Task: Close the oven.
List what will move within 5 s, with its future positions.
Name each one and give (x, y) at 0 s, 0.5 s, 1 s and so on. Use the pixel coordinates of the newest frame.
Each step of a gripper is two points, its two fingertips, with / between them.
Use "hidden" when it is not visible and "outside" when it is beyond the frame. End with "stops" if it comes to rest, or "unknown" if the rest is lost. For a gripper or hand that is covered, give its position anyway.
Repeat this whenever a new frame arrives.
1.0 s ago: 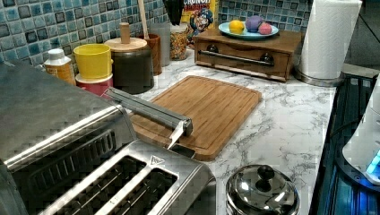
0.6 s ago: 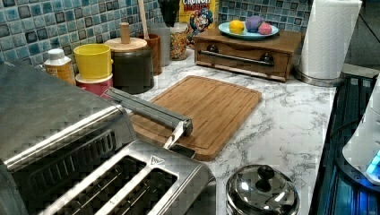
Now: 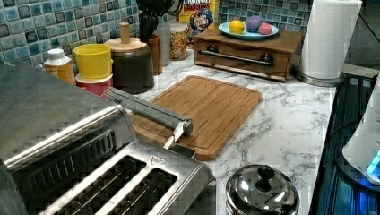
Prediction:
glass oven door with gray handle: (139, 119) (139, 119) (139, 119) (139, 119) (139, 119) (139, 119) (139, 118) (138, 117) (136, 113) (131, 108) (124, 103)
black robot gripper: (145, 39)/(148, 39) (154, 60)/(157, 61) (158, 81)/(162, 83) (157, 102)/(161, 105) (151, 105)/(155, 107) (147, 106)/(151, 108) (147, 105)/(151, 107) (146, 104)/(150, 106) (142, 96)/(147, 98) (135, 88)/(140, 91) (120, 81)/(125, 83)

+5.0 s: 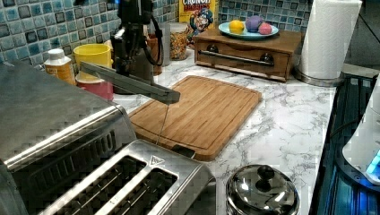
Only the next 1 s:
glass oven door with gray handle: (124, 103) (101, 96) (96, 95)
black robot gripper: (120, 81)/(125, 83) (86, 85)/(92, 87) (60, 71)/(65, 73)

